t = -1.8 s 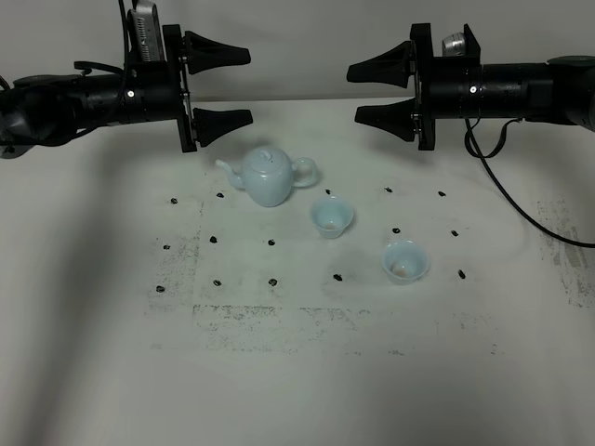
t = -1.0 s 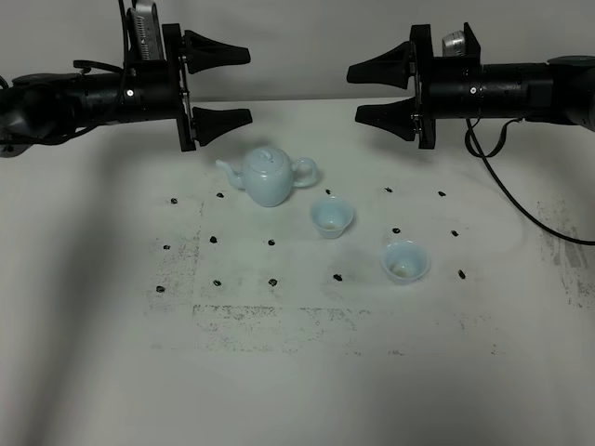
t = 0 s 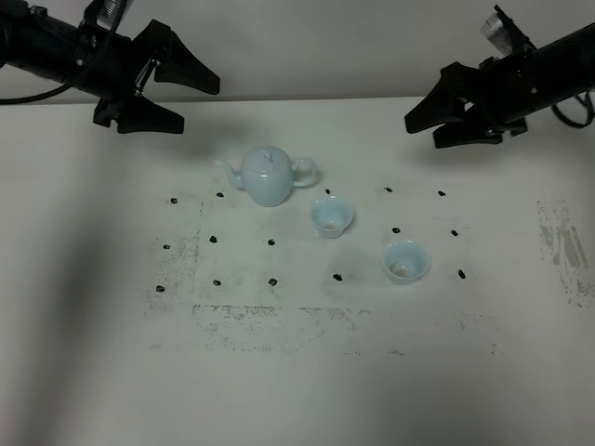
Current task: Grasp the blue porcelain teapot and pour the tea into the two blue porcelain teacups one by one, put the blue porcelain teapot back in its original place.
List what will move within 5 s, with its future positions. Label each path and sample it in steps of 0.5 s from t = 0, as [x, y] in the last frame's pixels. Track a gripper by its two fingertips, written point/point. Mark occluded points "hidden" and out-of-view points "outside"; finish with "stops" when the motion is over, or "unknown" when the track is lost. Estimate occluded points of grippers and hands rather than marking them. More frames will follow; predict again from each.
left gripper: [218, 86]/[183, 125] [195, 73]/[151, 106] [183, 54]/[135, 84] [182, 45]/[134, 73] [183, 45]/[136, 72] [183, 45]/[137, 71] [192, 47]/[145, 71] [227, 58]/[178, 74] [262, 68]/[211, 77] [314, 93]/[302, 109] [319, 108]/[322, 124]
right gripper: [406, 125]/[434, 140] [512, 75]/[522, 110] outside outside outside outside outside outside outside outside outside

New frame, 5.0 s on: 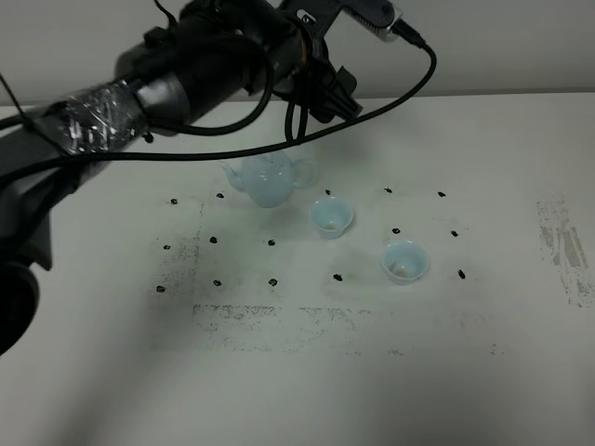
left gripper: [321, 106]/[323, 122] [304, 128]/[313, 145] [294, 142]/[306, 160] [292, 152]/[303, 170] [292, 157]/[303, 175] [295, 151]/[307, 169] [299, 146]/[312, 164] [294, 148]/[306, 166] [294, 154]/[305, 171] [294, 161]/[304, 177] [294, 170]/[304, 185]

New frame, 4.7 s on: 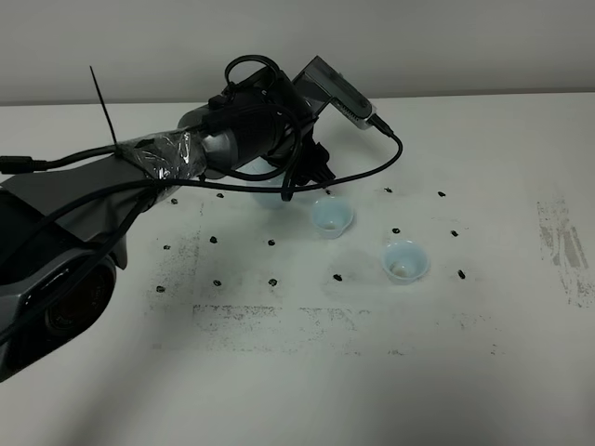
left gripper: [294, 164]/[303, 180] [295, 174]/[304, 188] [295, 183]/[305, 197] [286, 184]/[295, 197] [261, 175]/[273, 188] [236, 166]/[251, 179] [225, 166]/[240, 179] [225, 175]/[238, 186] [226, 184]/[236, 193] [228, 188]/[237, 197] [231, 187]/[239, 197]

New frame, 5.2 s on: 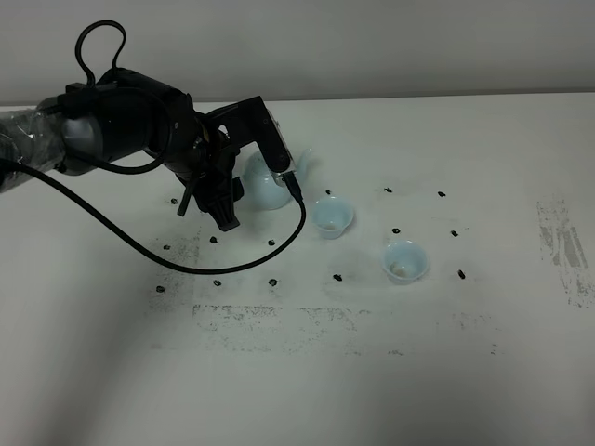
left gripper: [231, 187]/[239, 197] [233, 191]/[241, 201] [234, 195]/[241, 205] [235, 198]/[243, 208] [215, 203]/[228, 217] [183, 209]/[205, 228] [156, 227]/[188, 247] [177, 211]/[207, 232] [199, 195]/[225, 217] [210, 186]/[235, 210] [213, 186]/[237, 209]

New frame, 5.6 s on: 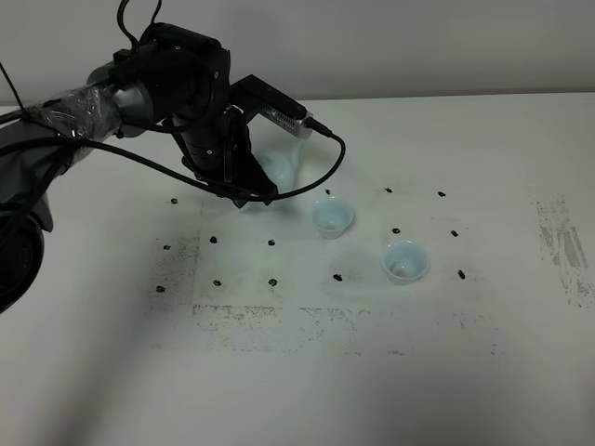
left gripper: [216, 185]/[240, 208] [223, 187]/[246, 209] [230, 190]/[251, 210] [229, 191]/[252, 212] [226, 190]/[248, 211] [226, 192]/[247, 213] [227, 192]/[248, 213] [230, 192]/[250, 210] [233, 193]/[252, 207] stops

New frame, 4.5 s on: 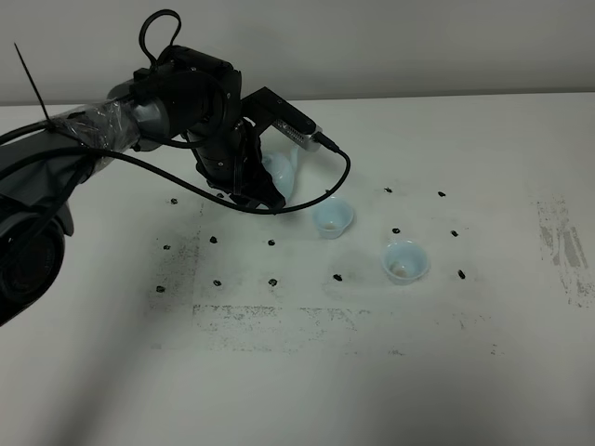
blue porcelain teapot: [269, 178] [269, 178] [269, 178] [269, 178] [271, 176] [271, 170] [271, 163] [273, 161] [276, 162] [293, 158] [331, 143]
left gripper: [234, 194]/[252, 207] [236, 197]/[250, 209] [238, 198]/[247, 206] [240, 199]/[246, 205] [242, 198]/[248, 203] [243, 191]/[248, 197] [243, 185]/[249, 191] [245, 173]/[248, 180] [246, 157]/[246, 164] [264, 145]/[261, 153] [303, 126]/[299, 135]

